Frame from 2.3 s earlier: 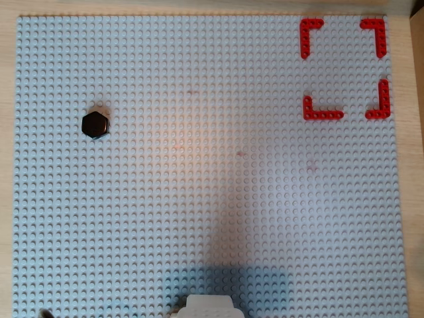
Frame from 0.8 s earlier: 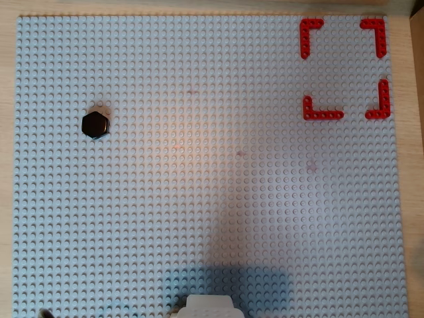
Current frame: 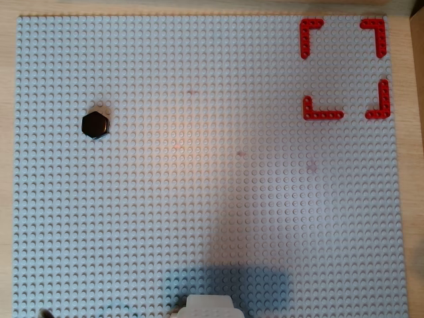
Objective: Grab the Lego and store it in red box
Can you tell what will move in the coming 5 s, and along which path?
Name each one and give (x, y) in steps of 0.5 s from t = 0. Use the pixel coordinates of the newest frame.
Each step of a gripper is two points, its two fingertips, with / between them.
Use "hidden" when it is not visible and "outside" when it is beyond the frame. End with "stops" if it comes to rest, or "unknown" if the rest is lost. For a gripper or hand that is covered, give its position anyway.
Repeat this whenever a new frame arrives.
white robot gripper: outside outside outside (96, 127)/(134, 117) (91, 129)/(127, 118) (86, 130)/(120, 119) (82, 132)/(114, 119) (83, 131)/(112, 120) (108, 120)/(136, 111) (167, 92)/(200, 90) (225, 65)/(263, 68)

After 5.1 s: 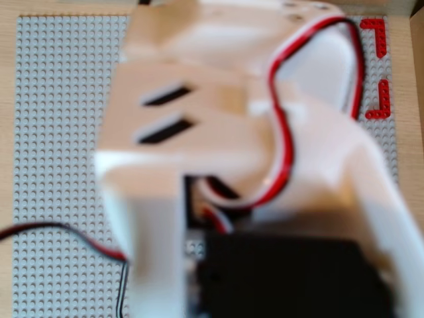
black hexagonal Lego piece: hidden hidden (358, 60) hidden hidden hidden (354, 89) stops
white robot gripper: (237, 60)/(276, 64) (291, 58)/(324, 65) (344, 57)/(372, 67) (341, 80)/(372, 91) outside outside outside outside outside outside outside

